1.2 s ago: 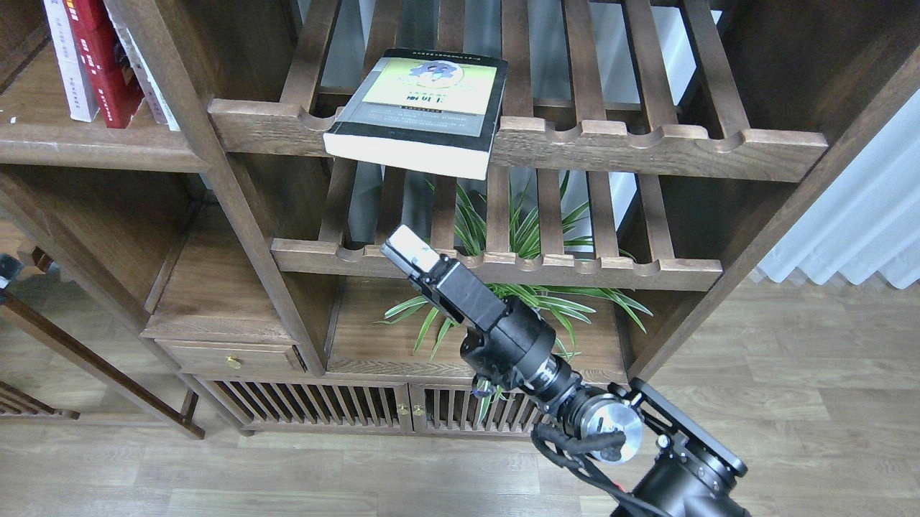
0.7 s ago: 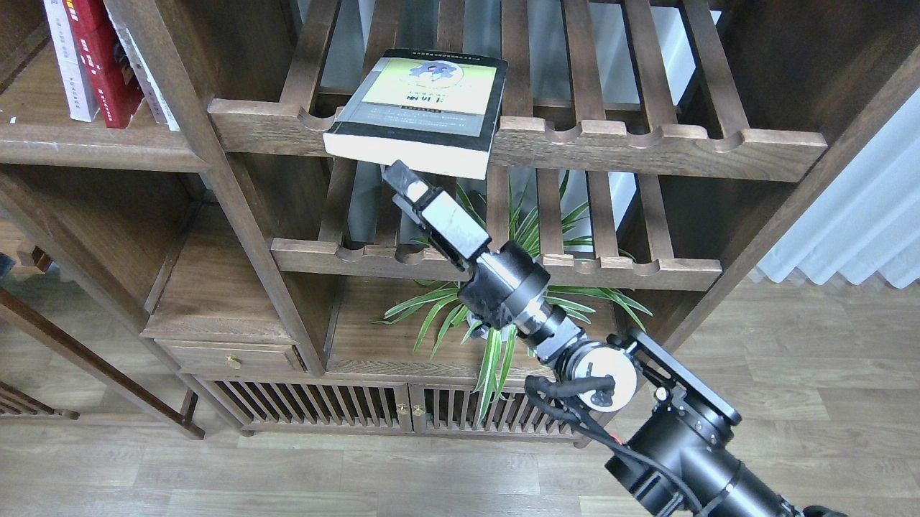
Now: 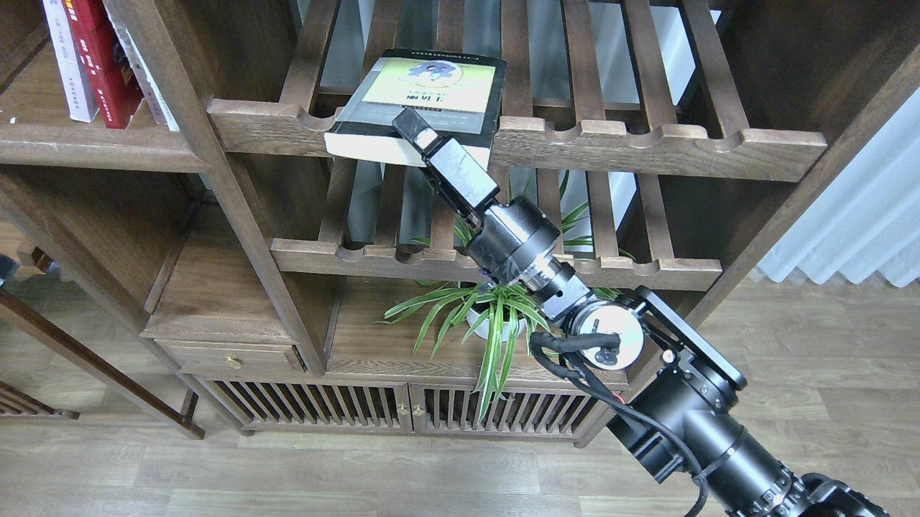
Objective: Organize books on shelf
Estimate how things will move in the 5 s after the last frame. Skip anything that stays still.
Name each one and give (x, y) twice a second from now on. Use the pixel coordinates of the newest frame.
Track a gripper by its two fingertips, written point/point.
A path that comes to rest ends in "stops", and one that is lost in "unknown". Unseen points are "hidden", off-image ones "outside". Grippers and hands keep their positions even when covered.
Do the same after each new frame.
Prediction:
grey book with pale green cover: (418, 112) (425, 106) (434, 107) (425, 183) (422, 256) (416, 345) (397, 372) (393, 377) (396, 388) (388, 394) (366, 387)
robot's left gripper: outside/(43, 290) outside/(43, 289) outside/(47, 291) (102, 292)/(169, 332) (212, 328)/(267, 368) (259, 317)/(314, 354) (328, 324)/(380, 365) (361, 336)/(394, 363) (390, 350)/(395, 354) (372, 367)/(376, 370) (361, 367)/(365, 371)
robot's right gripper: (441, 100)/(379, 157) (423, 111)/(414, 119) (425, 146)/(422, 149) (420, 255)/(417, 258) (420, 327)/(416, 331) (416, 401)/(413, 405) (392, 425)/(388, 429) (390, 428)/(386, 432) (385, 440)/(381, 445) (390, 425)/(386, 431) (415, 393)/(376, 441)

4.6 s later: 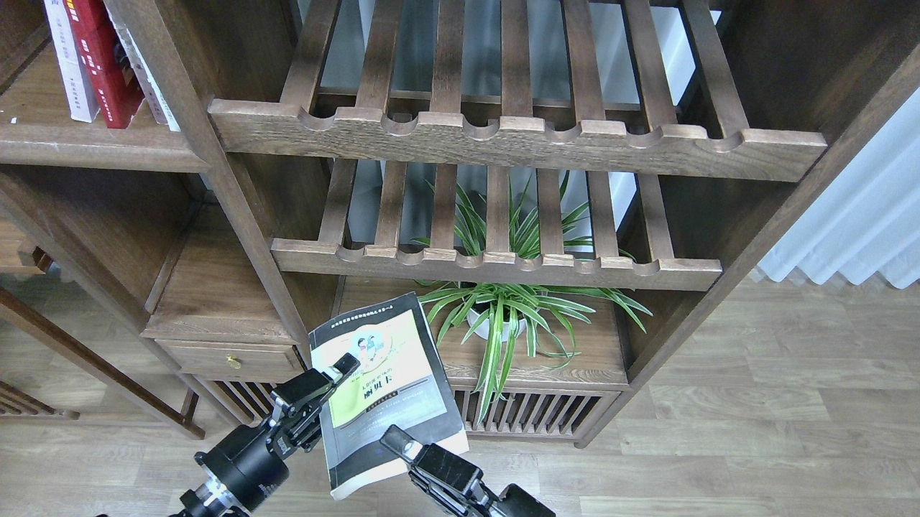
grey book with pale green cover: (387, 395) (364, 386) (261, 336) (131, 267) (25, 179) (3, 155) hidden hidden hidden hidden (39, 57)
robot's left gripper: (370, 368)/(373, 371) (356, 363)/(360, 367) (285, 321)/(291, 327) (116, 229)/(122, 234) outside outside outside outside outside outside outside
robot's right gripper: (391, 423)/(386, 429) (418, 388)/(375, 442) (427, 386)/(378, 450) (429, 390)/(380, 454) (432, 395)/(384, 457) (431, 396)/(383, 457) (427, 397)/(379, 459) (429, 397)/(381, 458) (430, 399)/(382, 461) (430, 399)/(381, 460) (449, 377)/(399, 433)

